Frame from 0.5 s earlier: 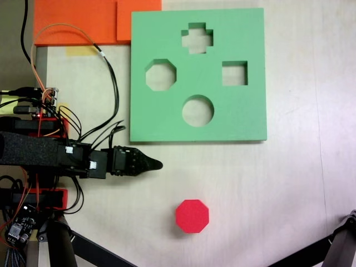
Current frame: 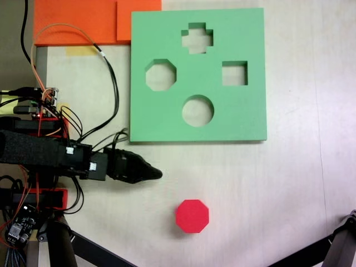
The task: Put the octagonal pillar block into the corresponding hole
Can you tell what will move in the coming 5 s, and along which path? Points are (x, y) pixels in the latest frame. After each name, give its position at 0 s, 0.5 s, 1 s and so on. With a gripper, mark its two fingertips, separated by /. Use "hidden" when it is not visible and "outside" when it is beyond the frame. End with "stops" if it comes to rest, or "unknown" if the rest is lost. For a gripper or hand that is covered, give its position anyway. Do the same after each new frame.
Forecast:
red octagonal block: (192, 216) (192, 216) (192, 216) (192, 216) (193, 216) (193, 215) (184, 186) (167, 137) (154, 92) (156, 73) (160, 71)
black robot gripper: (162, 175)/(161, 173) (166, 196)/(168, 180) (170, 217)/(176, 187) (175, 239)/(183, 194) (182, 236)/(189, 196) (189, 234)/(194, 199) (181, 203)/(185, 170) (165, 155)/(166, 121) (151, 111)/(152, 76) (152, 92)/(155, 57) (156, 90)/(159, 55)

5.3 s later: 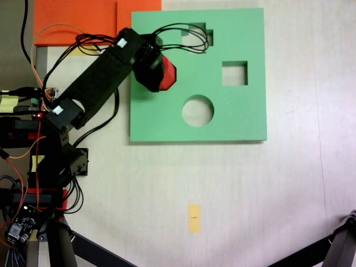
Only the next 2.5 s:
black robot gripper: (156, 91)/(159, 55) (157, 90)/(152, 52) (168, 109)/(162, 82) (187, 154)/(186, 152) (168, 165)/(167, 164) (163, 167)/(162, 166)

